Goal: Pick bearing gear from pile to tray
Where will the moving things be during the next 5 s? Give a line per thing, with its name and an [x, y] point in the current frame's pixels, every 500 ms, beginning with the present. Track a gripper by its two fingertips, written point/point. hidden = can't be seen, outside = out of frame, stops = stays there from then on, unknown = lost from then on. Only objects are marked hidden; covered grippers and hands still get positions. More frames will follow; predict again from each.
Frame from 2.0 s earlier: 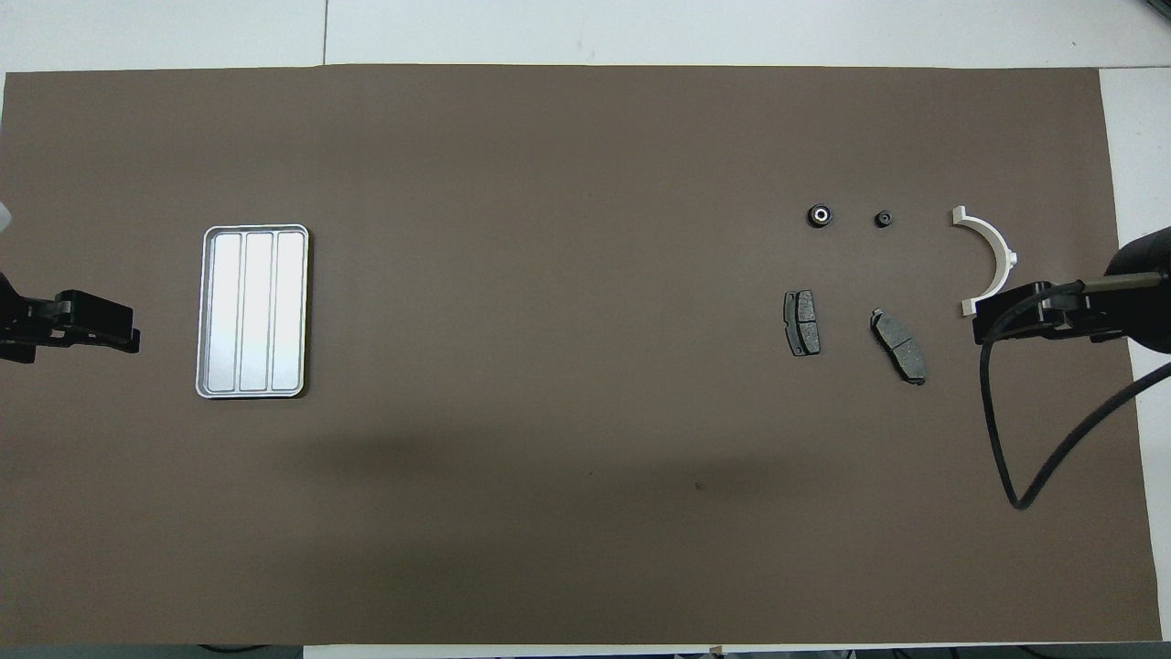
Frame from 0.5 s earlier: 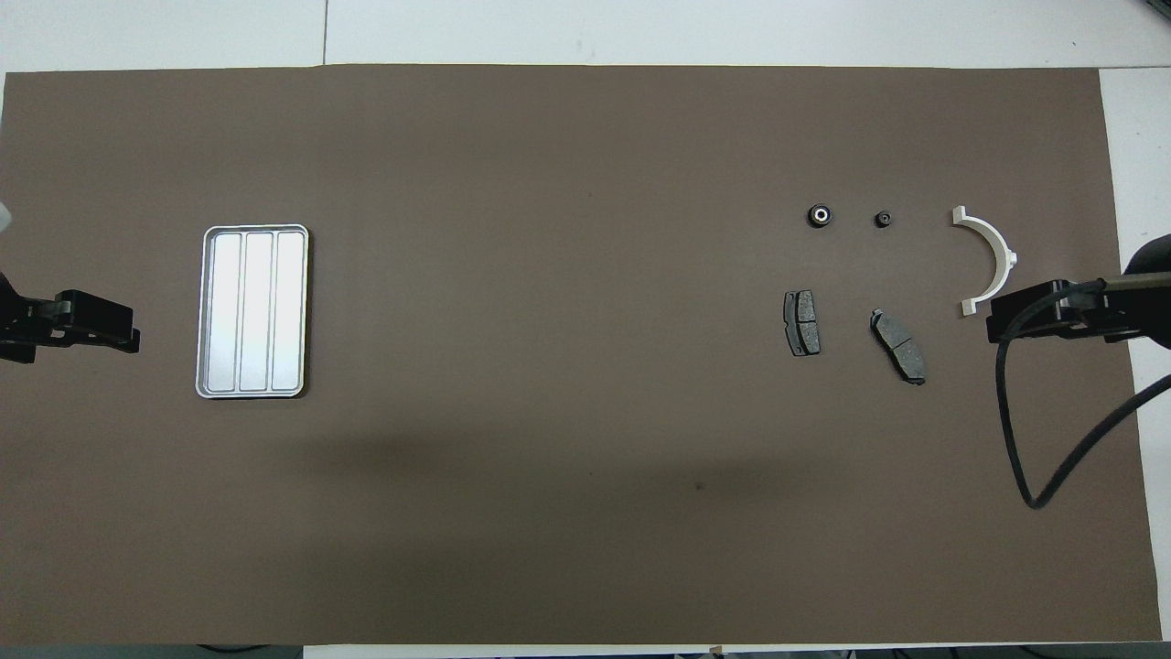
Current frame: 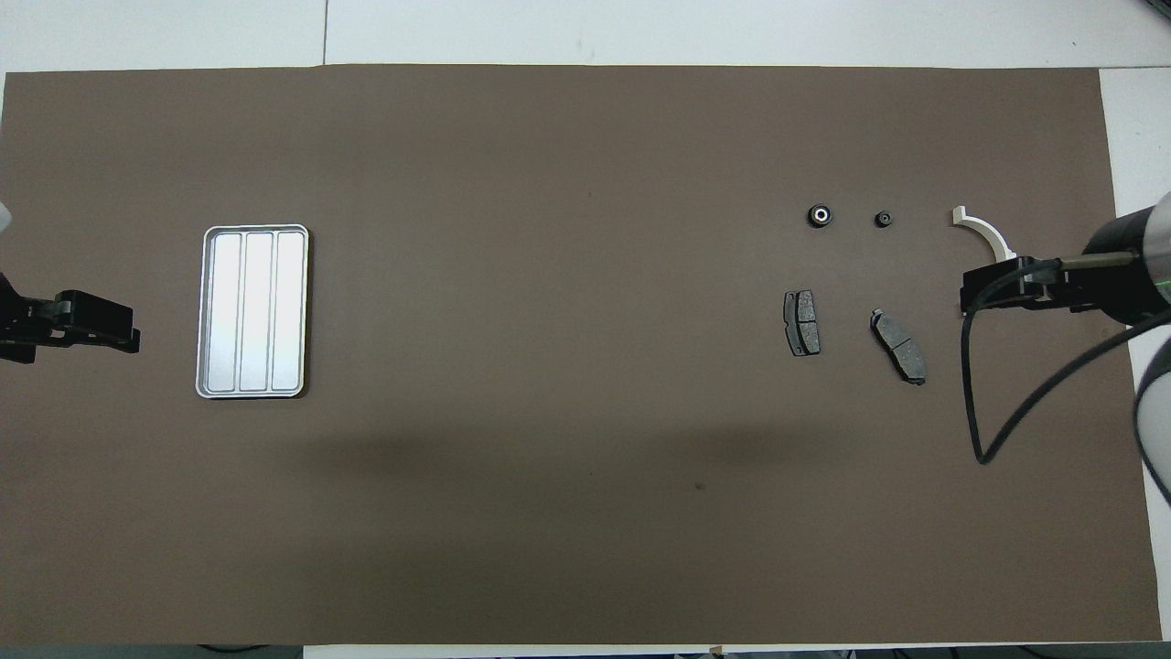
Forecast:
robot's left gripper: [128, 340]/[30, 351] [128, 340]/[30, 351] [128, 340]/[30, 351] [128, 340]/[30, 351] [128, 340]/[30, 351] [127, 340]/[29, 351] [126, 340]/[27, 351] [119, 334]/[19, 345] [121, 326]/[21, 337] [125, 327]/[25, 337] [131, 317]/[33, 329]
robot's right gripper: [1071, 300]/[969, 300] [937, 257]/[863, 255] [882, 245]/[817, 239] [858, 237]/[797, 223] [851, 229]/[797, 214] [835, 221]/[810, 213] [841, 231]/[819, 225] [868, 237]/[841, 232] [732, 294]/[704, 281] [563, 334]/[542, 314] [523, 344]/[507, 326]

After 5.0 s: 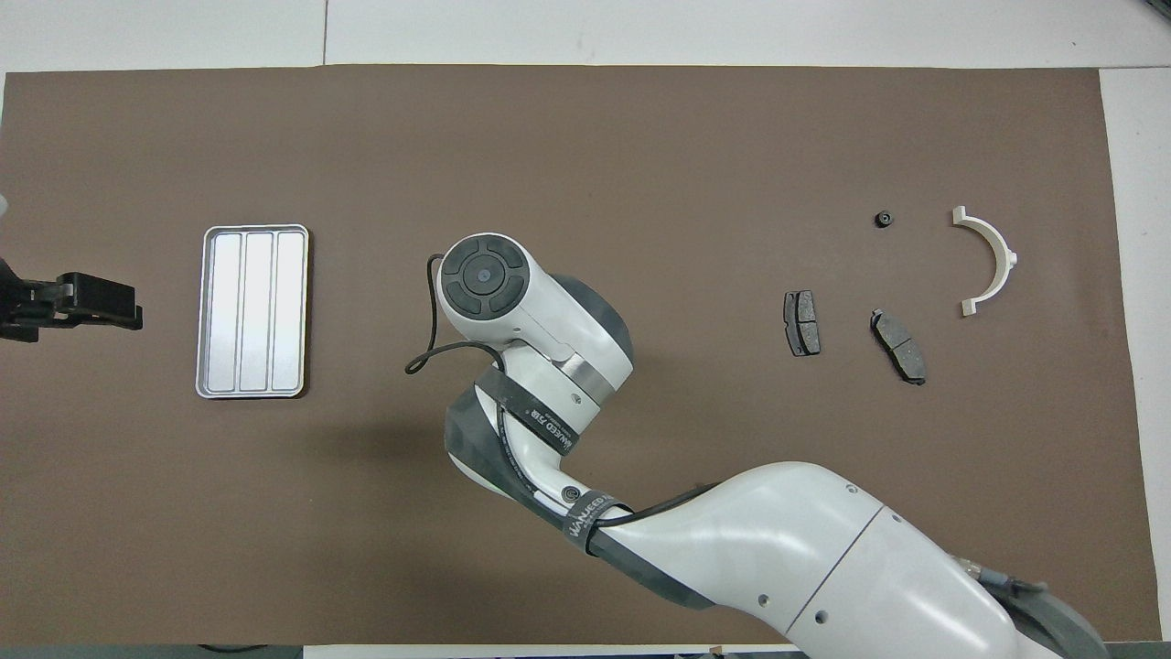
large black bearing gear: hidden hidden hidden [525, 333] [525, 333] hidden hidden hidden hidden hidden [184, 330]
robot's left gripper: [130, 317]/[32, 329] [131, 322]/[34, 336] [137, 314]/[42, 334] [397, 276]/[322, 303] [546, 292]/[483, 312] [545, 309]/[484, 328] [555, 326]/[496, 344] [534, 333]/[511, 340] [492, 306]/[468, 311] [155, 281]/[125, 280] [188, 333]/[163, 331]
robot's right gripper: [523, 343]/[507, 325] [532, 340]/[516, 323] [567, 345]/[530, 304] [798, 258]/[729, 228] [929, 230]/[861, 207] [917, 231]/[855, 207] [914, 230]/[857, 207] [905, 226]/[868, 211] [893, 220]/[879, 214] [905, 226]/[889, 222] [890, 225]/[869, 222]

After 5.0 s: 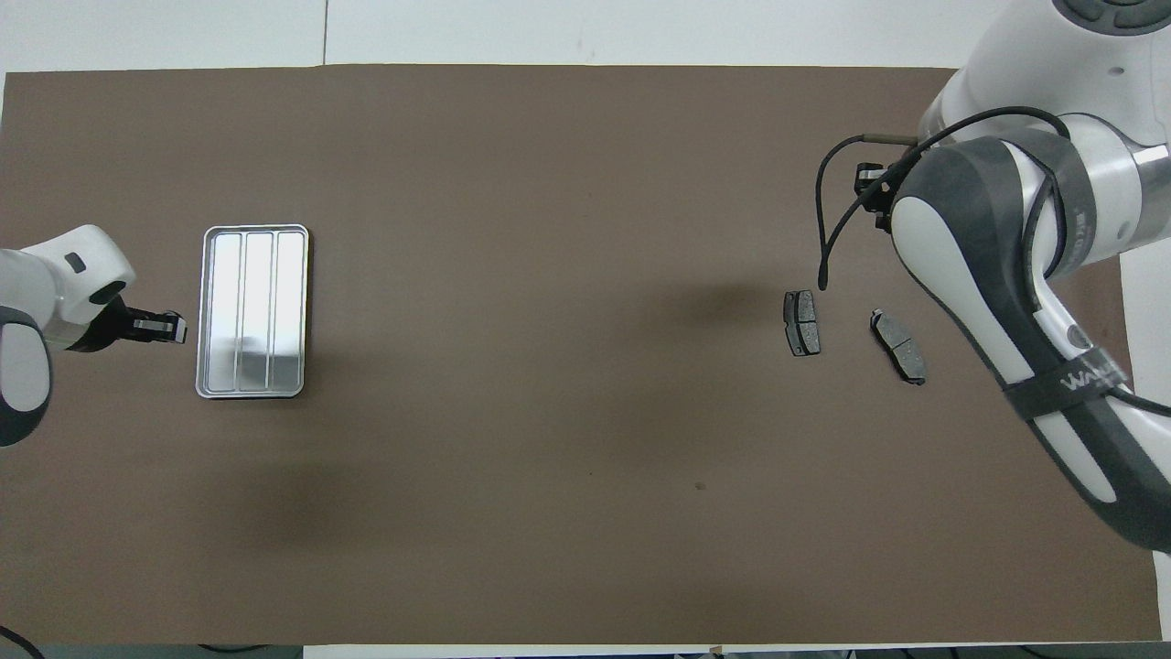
large black bearing gear: [179, 329] [230, 336] [248, 347] [258, 351] [262, 350] [262, 350] [262, 350] hidden [262, 350] stops
robot's left gripper: [176, 332]/[151, 330] [230, 337]/[206, 336] [247, 349]/[224, 347] [267, 354]/[244, 353] [271, 356]/[248, 355] [267, 341]/[206, 339] [362, 309]/[299, 323] [509, 342]/[447, 359] [540, 337]/[483, 353] [555, 332]/[500, 347] [545, 331]/[517, 338]
robot's right gripper: [901, 223]/[880, 220] [717, 271]/[699, 260] [574, 328]/[562, 314] [539, 343]/[528, 331] [540, 329]/[530, 317] [565, 342]/[528, 296] [647, 278]/[600, 229] [786, 219]/[718, 195] [856, 200]/[782, 192] [861, 199]/[786, 192] [921, 202]/[842, 205]

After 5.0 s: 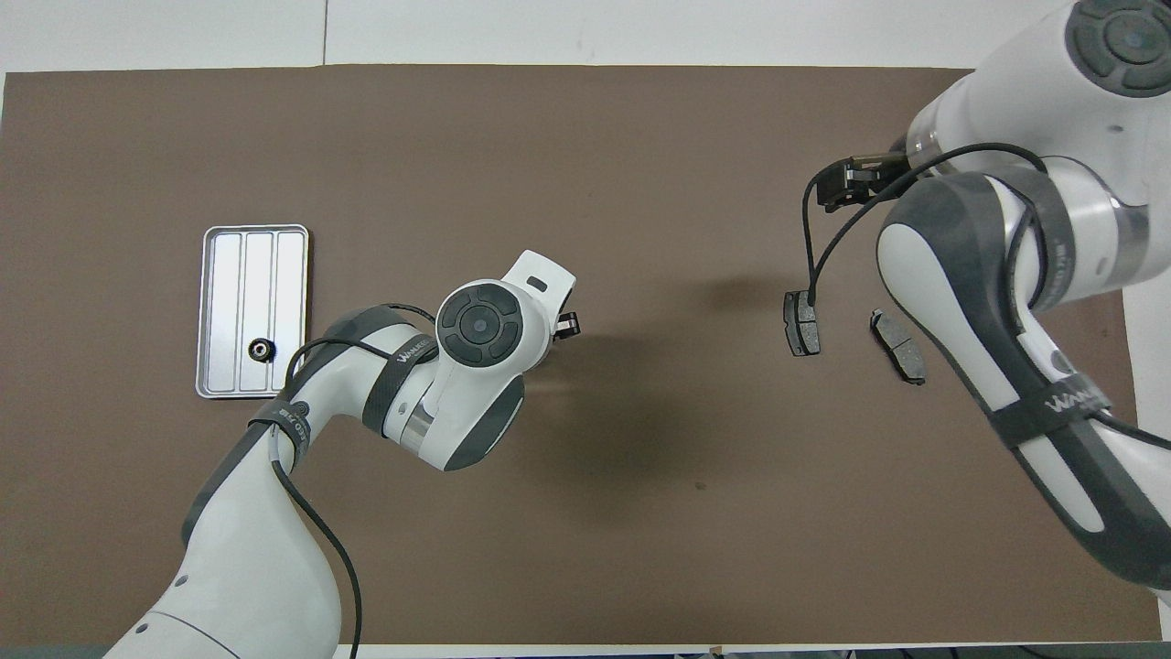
robot's left gripper: [548, 330]/[514, 339] [536, 329]/[526, 332] [393, 263]/[380, 265] [206, 269]/[193, 269] [223, 297]/[211, 297] [255, 296]/[243, 296] [262, 297]/[251, 297] [268, 303]/[237, 304] [220, 261]/[146, 270] [175, 249]/[92, 260] [148, 279]/[56, 290]
robot's right gripper: [910, 202]/[832, 204] [1028, 257]/[933, 265] [1043, 293]/[943, 300] [1029, 294]/[931, 298] [1030, 294]/[931, 296] [1032, 293]/[933, 295] [1037, 293]/[937, 295] stops

